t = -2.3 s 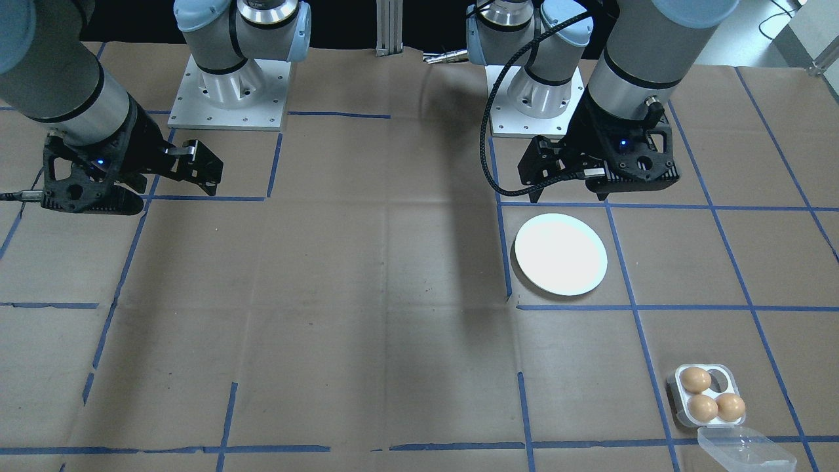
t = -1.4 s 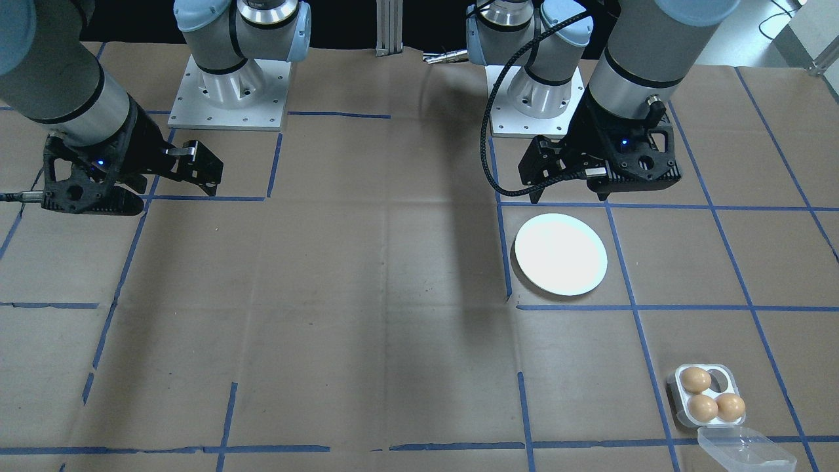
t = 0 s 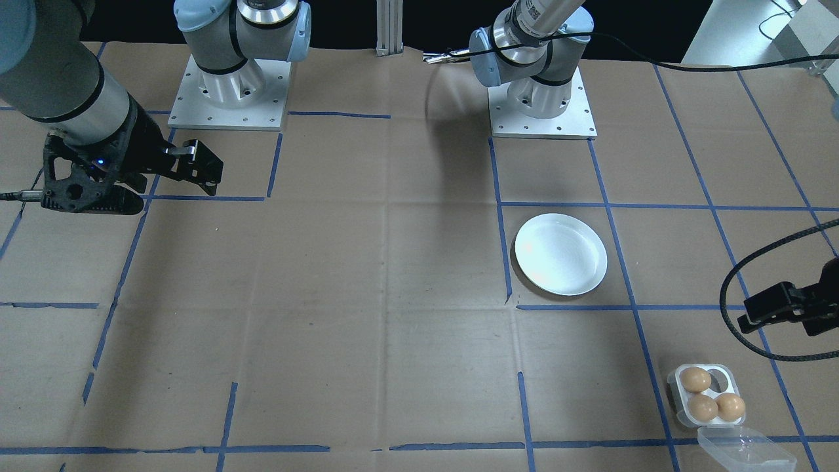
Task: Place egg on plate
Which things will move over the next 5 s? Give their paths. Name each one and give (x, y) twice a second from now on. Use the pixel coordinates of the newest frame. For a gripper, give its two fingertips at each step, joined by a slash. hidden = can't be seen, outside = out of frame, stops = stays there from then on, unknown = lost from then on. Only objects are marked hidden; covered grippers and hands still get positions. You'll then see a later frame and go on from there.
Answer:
brown egg: (696, 380) (696, 380) (696, 380) (696, 380) (696, 380) (698, 381) (704, 360) (710, 335) (685, 307) (636, 278) (587, 250)
robot's left gripper: (805, 329)/(745, 326) (782, 356)/(727, 353) (739, 371)/(688, 368) (728, 374)/(679, 371) (716, 376)/(682, 374) (705, 377)/(688, 376) (701, 376)/(691, 376) (717, 348)/(707, 347) (684, 278)/(675, 279) (601, 218)/(594, 219) (577, 231)/(570, 231)

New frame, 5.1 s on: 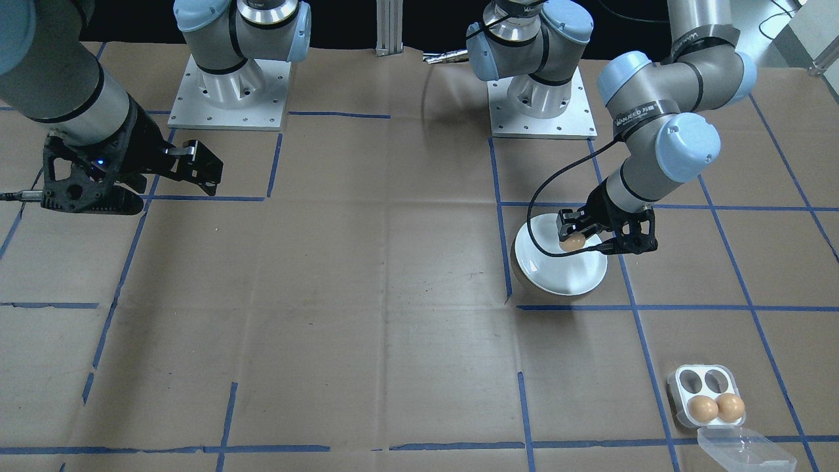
brown egg: (573, 241) (575, 255) (577, 269) (578, 281) stops
robot's left gripper: (577, 239)/(568, 239) (594, 246)/(553, 248) (612, 242)/(568, 244) (662, 226)/(610, 229) (714, 277)/(656, 270) (782, 338)/(720, 318) (797, 381)/(744, 337) (791, 402)/(748, 355) (768, 419)/(728, 372) (754, 425)/(717, 379) (744, 422)/(716, 387)

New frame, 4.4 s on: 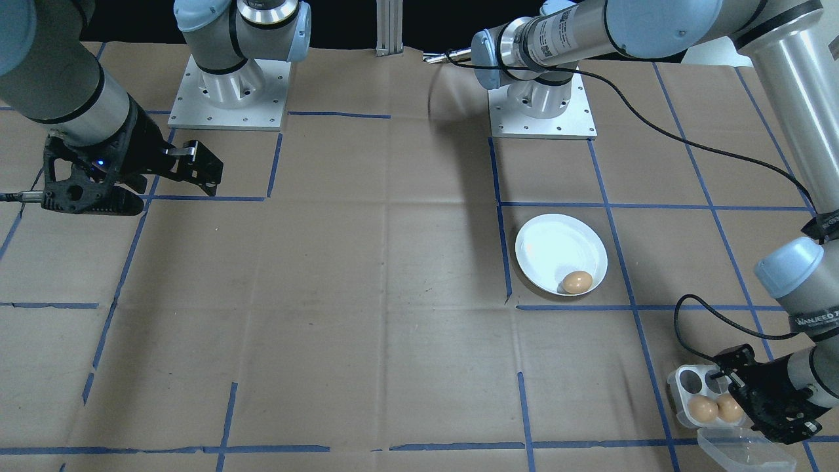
brown egg: (730, 406) (730, 407) (730, 400) (731, 374) (732, 347) (707, 319) (648, 288) (588, 258) (568, 251) (577, 260) (578, 260)
robot's left gripper: (755, 424)/(717, 378) (746, 422)/(716, 386) (737, 421)/(716, 396) (744, 420)/(723, 396) (765, 390)/(741, 367) (706, 315)/(680, 302) (603, 254)/(582, 252) (573, 248)/(547, 247) (587, 252)/(542, 252) (613, 257)/(565, 260) (655, 253)/(601, 258)

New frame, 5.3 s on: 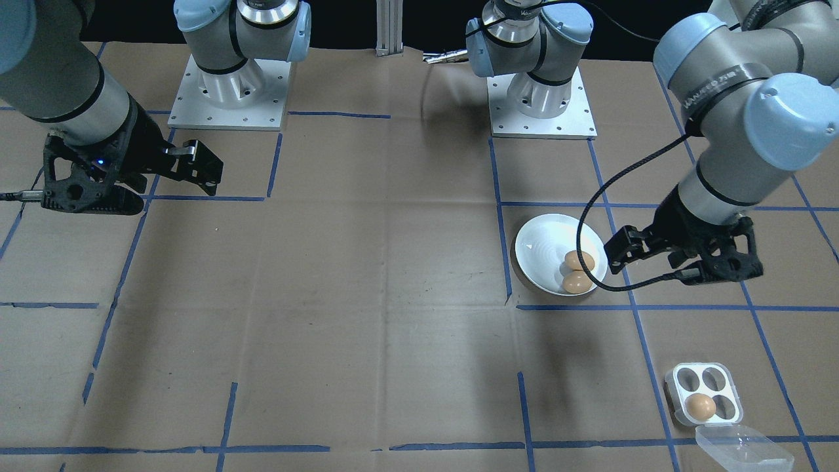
brown egg: (700, 406) (700, 406) (700, 406) (700, 406) (701, 407) (702, 407) (709, 399) (720, 383) (677, 317) (629, 286) (583, 273)
robot's left gripper: (688, 278)/(633, 283) (757, 349)/(701, 353) (754, 398)/(701, 401) (728, 401)/(686, 403) (719, 401)/(685, 402) (710, 401)/(690, 402) (707, 401)/(694, 401) (723, 380)/(709, 380) (689, 309)/(676, 311) (598, 255)/(586, 256) (577, 254)/(546, 258)

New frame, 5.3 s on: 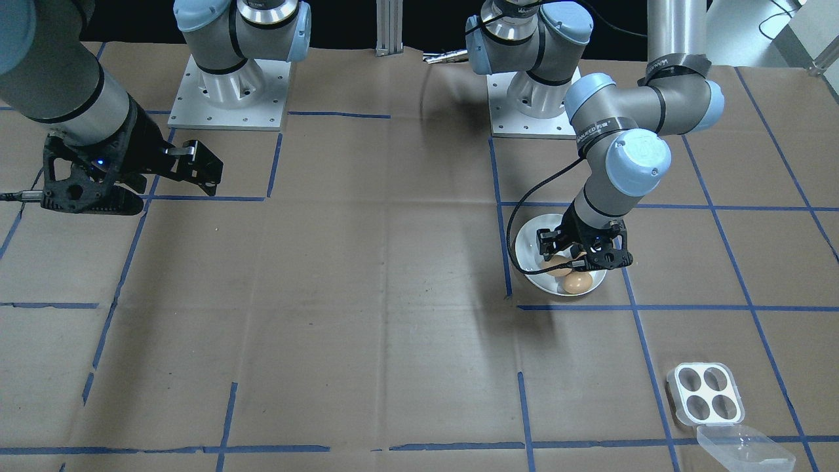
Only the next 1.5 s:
brown egg: (557, 265) (552, 265) (546, 265) (539, 268)
robot's left gripper: (583, 252)/(540, 257) (600, 247)/(553, 251) (613, 198)/(556, 204) (597, 165)/(536, 169)

